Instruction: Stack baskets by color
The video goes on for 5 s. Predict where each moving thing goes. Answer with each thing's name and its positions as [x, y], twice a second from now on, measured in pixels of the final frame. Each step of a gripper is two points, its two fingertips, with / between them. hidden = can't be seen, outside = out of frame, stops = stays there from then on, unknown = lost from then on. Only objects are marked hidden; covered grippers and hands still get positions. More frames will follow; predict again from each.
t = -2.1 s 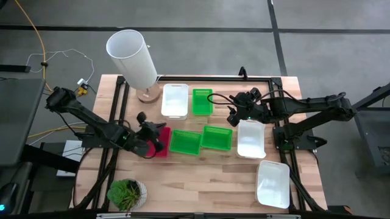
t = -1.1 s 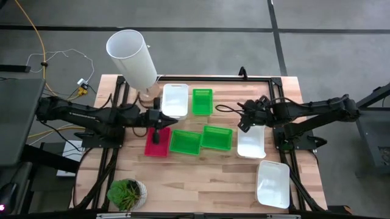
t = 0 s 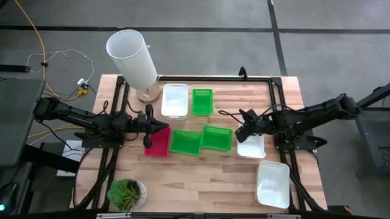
white plastic basket: [273, 184] [273, 184] [273, 184] [273, 184] [273, 184] [273, 184] [273, 184] [270, 182] [260, 160] [249, 132] [252, 129]
robot's right gripper: [237, 131]/[244, 126] [236, 132]/[244, 128] [235, 134]/[243, 129] [234, 145]/[240, 138] [252, 180]/[261, 173] [255, 180]/[265, 176] [254, 177]/[260, 175] [258, 184]/[258, 184] [231, 177]/[231, 177] [230, 133]/[230, 133] [249, 126]/[249, 126]

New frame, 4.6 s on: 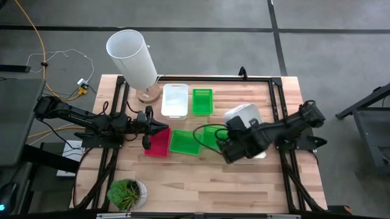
white plastic basket: [247, 126] [253, 129] [257, 134] [257, 137] [263, 140] stops
white plastic basket: [251, 139] [251, 139] [251, 139] [253, 140] [259, 141] [262, 142] stops
robot's right gripper: [232, 130]/[232, 130] [250, 126]/[250, 126] [244, 131]/[244, 131] [242, 136]/[242, 136] [248, 135]/[248, 135] [252, 142]/[252, 142] [249, 142]/[251, 142] [247, 145]/[256, 140] [232, 135]/[239, 128] [228, 114]/[234, 106] [212, 112]/[213, 103]

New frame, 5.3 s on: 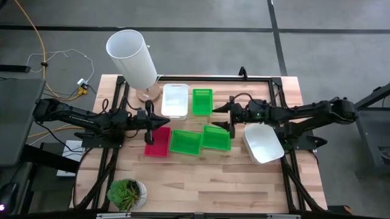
white plastic basket: [175, 101] [175, 101] [175, 101] [175, 101] [175, 102] [178, 107] [182, 114] [193, 120] [196, 125] [198, 128] [211, 129]
robot's left gripper: [170, 120]/[170, 120] [173, 115]/[175, 119] [164, 102]/[171, 107] [158, 100]/[166, 103] [162, 104]/[167, 106] [166, 102]/[166, 102] [167, 104]/[167, 104] [178, 112]/[178, 112] [183, 116]/[183, 116] [185, 119]/[185, 119] [180, 123]/[183, 127]
robot's right gripper: [212, 122]/[212, 112] [211, 122]/[212, 112] [212, 123]/[213, 113] [212, 124]/[213, 114] [212, 124]/[213, 114] [212, 124]/[213, 114] [212, 119]/[214, 111] [206, 118]/[211, 110] [210, 114]/[216, 108] [212, 112]/[213, 110] [220, 109]/[220, 109]

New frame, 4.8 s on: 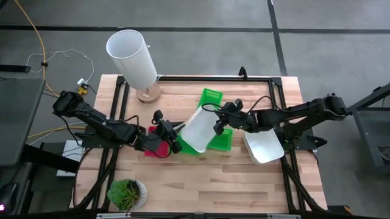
white plastic basket: [263, 142] [263, 142] [263, 142] [263, 142] [264, 143] [264, 143] [262, 146] [259, 149] [257, 153] stops
white plastic basket: [263, 143] [263, 143] [263, 143] [263, 143] [263, 144] [263, 144] [261, 147] [259, 150] [256, 153] stops
white plastic basket: [200, 129] [226, 128] [252, 137] [266, 142] [268, 142] [270, 143] [267, 146] [263, 150] [259, 154] [257, 154] [256, 153]
robot's left gripper: [184, 122]/[185, 123] [176, 127]/[179, 134] [177, 129]/[180, 136] [179, 129]/[181, 136] [180, 132]/[183, 139] stops
robot's right gripper: [214, 112]/[214, 112] [235, 106]/[235, 106] [257, 117]/[257, 117] [262, 121]/[262, 121] [261, 121]/[261, 121] [263, 121]/[263, 121] [268, 130]/[268, 130] [259, 134]/[259, 134] [253, 135]/[253, 135] [250, 135]/[250, 134] [255, 135]/[255, 130]

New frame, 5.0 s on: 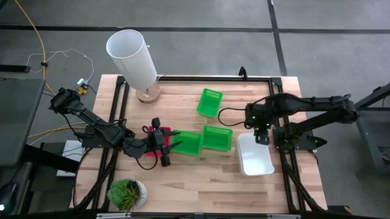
green plastic basket: [185, 142] [185, 142] [185, 142] [185, 142] [185, 142] [185, 142] [185, 142] [185, 141] [184, 139] [201, 138] [218, 136]
robot's left gripper: [181, 134]/[183, 141] [180, 135]/[182, 142] [178, 124]/[180, 131] [172, 129]/[172, 136] [178, 137]/[178, 144] [191, 152]/[190, 161] [189, 148]/[189, 157] [187, 150]/[187, 155] [185, 150]/[185, 150] [203, 145]/[203, 145] [218, 147]/[218, 147]
robot's right gripper: [255, 135]/[255, 130] [239, 130]/[238, 125] [224, 130]/[223, 124] [218, 132]/[217, 126] [218, 131]/[217, 125] [218, 131]/[217, 125] [218, 132]/[217, 125] [218, 132]/[217, 126] [219, 131]/[218, 124] [230, 134]/[229, 127] [230, 134]/[229, 127]

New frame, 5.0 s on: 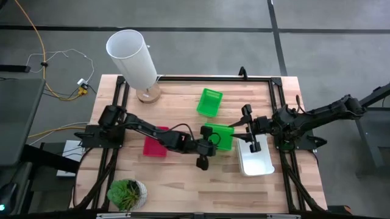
green plastic basket: [218, 136] [212, 139] [208, 142] stops
green plastic basket: [217, 138] [212, 140] [208, 142] stops
green plastic basket: [210, 103] [210, 103] [210, 103] [210, 103] [210, 103] [208, 103] [206, 103] [204, 110] [202, 127] [204, 145] [214, 138]
robot's left gripper: [218, 147]/[218, 147] [209, 148]/[209, 148] [208, 148]/[207, 152] [209, 131]/[207, 140] [204, 112]/[205, 120] [200, 107]/[199, 115] [199, 109]/[198, 117] [199, 111]/[199, 112] [194, 115]/[194, 115] [189, 147]/[189, 147] [195, 140]/[195, 140]

